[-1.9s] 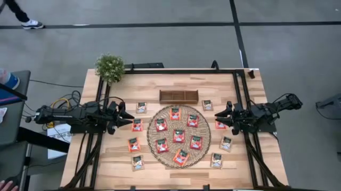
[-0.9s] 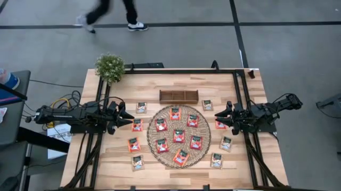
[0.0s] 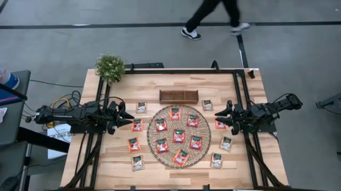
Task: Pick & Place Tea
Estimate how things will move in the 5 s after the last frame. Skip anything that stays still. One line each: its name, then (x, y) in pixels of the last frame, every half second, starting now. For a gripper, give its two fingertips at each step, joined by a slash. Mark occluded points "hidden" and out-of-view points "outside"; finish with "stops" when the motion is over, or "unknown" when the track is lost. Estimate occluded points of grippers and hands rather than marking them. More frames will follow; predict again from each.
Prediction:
robot's right gripper: (215, 119)/(215, 115) (215, 118)/(214, 114) (215, 117)/(215, 113) (215, 114)/(215, 111) (219, 102)/(220, 98) (214, 99)/(215, 95) (211, 100)/(213, 97) (211, 102)/(214, 96) (210, 101)/(213, 96) stops

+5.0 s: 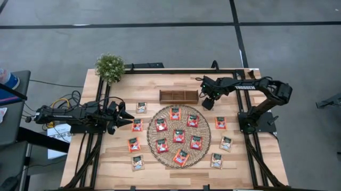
beige tea packet: (207, 105) (207, 105) (207, 105) (207, 105) (207, 105) hidden hidden (198, 99) (189, 94) stops
robot's right gripper: (207, 102)/(211, 96) (209, 102)/(212, 97) (208, 103)/(212, 98) (208, 104)/(212, 100) (209, 103)/(211, 101) (212, 103)/(212, 103) (212, 99)/(212, 99) (200, 92)/(200, 92) (191, 93)/(191, 93) (189, 89)/(189, 89) (192, 93)/(192, 93)

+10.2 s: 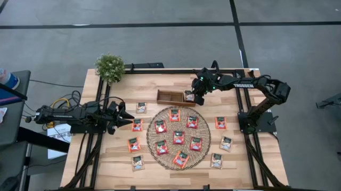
robot's right gripper: (191, 93)/(191, 93) (192, 90)/(192, 90) (192, 92)/(192, 92) (194, 94)/(194, 92) (195, 96)/(196, 92) (214, 117)/(214, 113) (227, 138)/(228, 134) (227, 141)/(229, 137) (227, 140)/(231, 133) (227, 140)/(231, 135) (227, 143)/(231, 137)

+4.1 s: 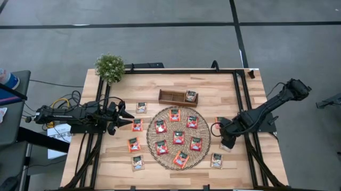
robot's right gripper: (227, 140)/(231, 134) (227, 140)/(231, 135) (227, 143)/(231, 138) (227, 142)/(229, 140) (226, 142)/(227, 142) (224, 134)/(224, 134) (203, 100)/(203, 100) (195, 90)/(195, 90) (192, 89)/(192, 89) stops

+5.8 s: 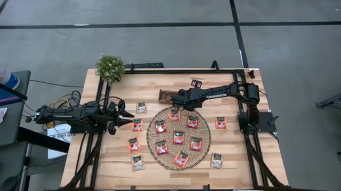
robot's right gripper: (193, 91)/(193, 91) (193, 93)/(193, 93) (192, 92)/(192, 92) (193, 93)/(193, 93) (193, 94)/(194, 90) (195, 92)/(197, 85) (205, 113)/(205, 105) (216, 140)/(216, 131) (217, 157)/(217, 149) (215, 158)/(216, 151) (215, 156)/(215, 150)

